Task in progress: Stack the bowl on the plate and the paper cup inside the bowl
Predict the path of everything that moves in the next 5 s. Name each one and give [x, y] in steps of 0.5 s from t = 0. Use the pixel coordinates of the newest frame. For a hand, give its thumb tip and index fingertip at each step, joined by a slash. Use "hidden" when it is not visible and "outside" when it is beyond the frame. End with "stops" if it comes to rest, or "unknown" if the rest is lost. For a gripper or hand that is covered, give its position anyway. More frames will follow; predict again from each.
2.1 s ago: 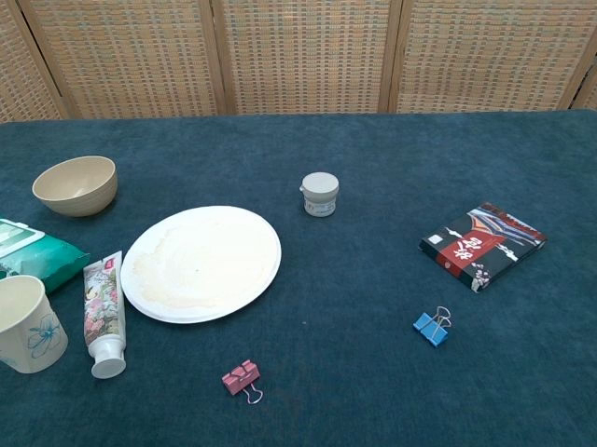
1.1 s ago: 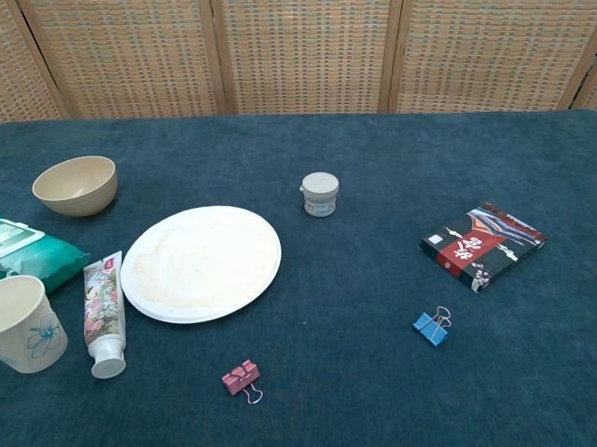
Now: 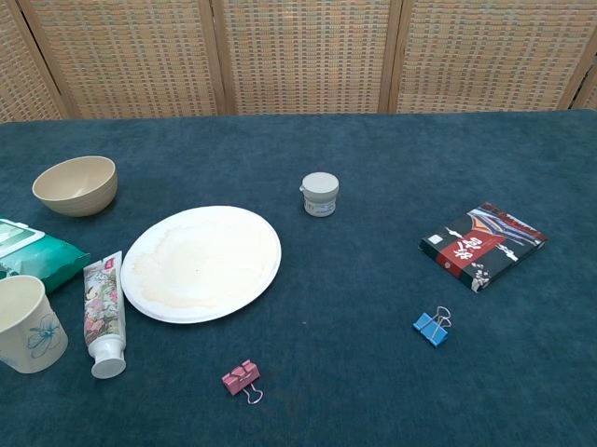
beige bowl: [76, 186] [76, 186] [76, 186] [76, 186] [77, 181] [77, 160] [146, 152] [195, 190] [196, 228] [190, 239] [190, 245]
five-fingered robot hand: outside outside [11, 196]/[30, 169] [33, 207]/[47, 191] [52, 200]/[60, 189] [52, 169]/[56, 158] [111, 164]/[116, 152] [155, 202]/[161, 190] [157, 240]/[164, 230] [154, 252]/[160, 244] [145, 251]/[183, 199]

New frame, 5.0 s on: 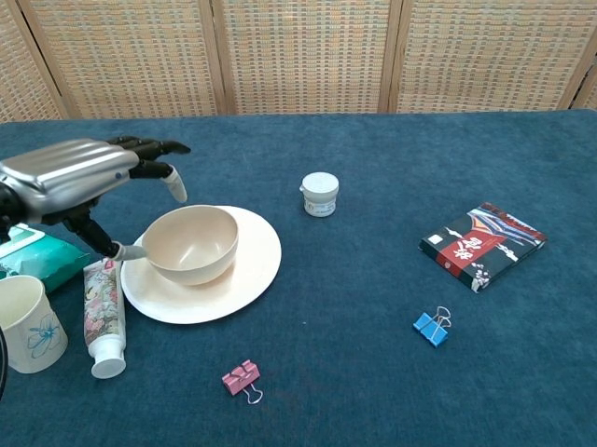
white paper cup with blue flowers: [21, 324] [21, 324] [21, 324] [21, 324] [21, 324] [21, 324] [21, 317] [21, 298] [55, 207] [131, 187] [175, 209]
five-fingered robot hand: [145, 251]/[183, 199] [75, 197]/[108, 137] outside outside outside outside outside [0, 308]/[0, 291] [17, 222]/[18, 210] [102, 198]/[104, 187] [152, 217]/[154, 207]

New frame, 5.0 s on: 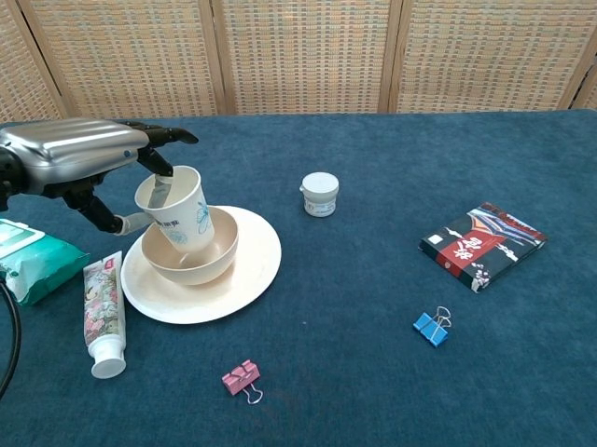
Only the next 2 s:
white paper cup with blue flowers: [175, 209] [185, 227] [188, 236] stops
five-fingered robot hand: [152, 217]/[154, 207] [164, 237]/[167, 228] [164, 250]/[201, 202] [69, 171]/[115, 60] outside

